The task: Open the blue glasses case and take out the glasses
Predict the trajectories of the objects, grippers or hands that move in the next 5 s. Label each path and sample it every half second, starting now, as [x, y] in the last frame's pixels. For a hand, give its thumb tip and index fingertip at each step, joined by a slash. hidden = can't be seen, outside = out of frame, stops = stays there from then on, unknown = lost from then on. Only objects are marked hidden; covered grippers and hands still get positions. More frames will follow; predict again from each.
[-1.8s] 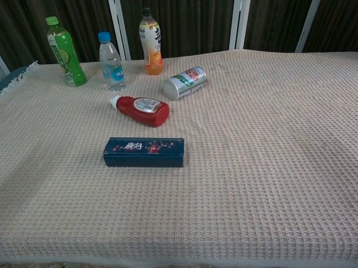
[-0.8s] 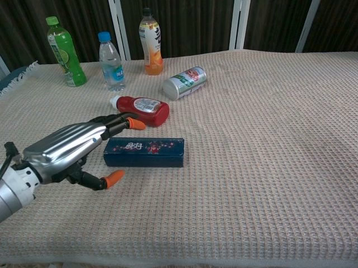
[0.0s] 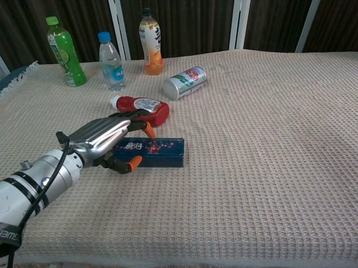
blue glasses case: [144, 152] [144, 153] [144, 152] [145, 150] [147, 148] [147, 148] [147, 148] [123, 157] [102, 172] [97, 192] [117, 202]
wire-framed glasses: hidden hidden hidden hidden hidden hidden hidden hidden hidden [121, 187] [137, 188]
five-fingered robot hand: [140, 157]/[154, 137] [140, 152]/[153, 140] [142, 143]/[153, 138] [147, 129]/[157, 110] [137, 125]/[150, 109] [117, 135]/[135, 138] [103, 143]/[120, 147] [80, 156]/[93, 165] [71, 177]/[82, 190] [97, 202]/[116, 213] [129, 205]/[154, 211]

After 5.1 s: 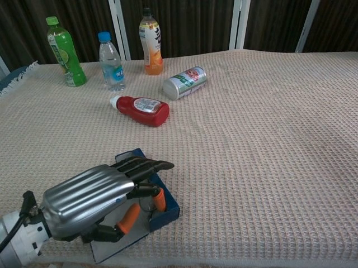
blue glasses case: [123, 205] [148, 206] [153, 189] [153, 189] [153, 189] [153, 189] [153, 190] [149, 191] [149, 183] [147, 169] [141, 156]
wire-framed glasses: [140, 188] [155, 180] [150, 170] [150, 170] [150, 170] [150, 170] [150, 170] [149, 170] [150, 161] [148, 148] [142, 137]
five-fingered robot hand: [137, 205]/[162, 210] [164, 185]/[188, 186] [159, 165]/[181, 162] [161, 152]/[175, 140] [154, 155]/[167, 142] [152, 158]/[163, 148] [150, 159]/[160, 152] [152, 159]/[160, 152] [154, 149]/[162, 143] [151, 136]/[159, 129] [145, 124]/[151, 117]

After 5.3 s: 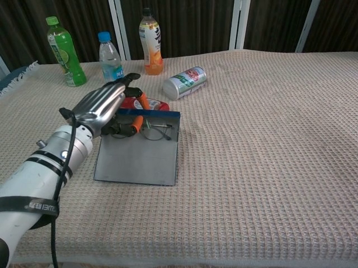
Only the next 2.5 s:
blue glasses case: [138, 147] [135, 143] [138, 133] [136, 133] [110, 116] [93, 116]
wire-framed glasses: [139, 130] [135, 128] [135, 154] [135, 157] stops
five-fingered robot hand: [141, 117]/[147, 110] [137, 114]/[143, 107] [134, 110]/[142, 100] [133, 109]/[140, 99] [105, 93]/[112, 83] [90, 102]/[95, 81]

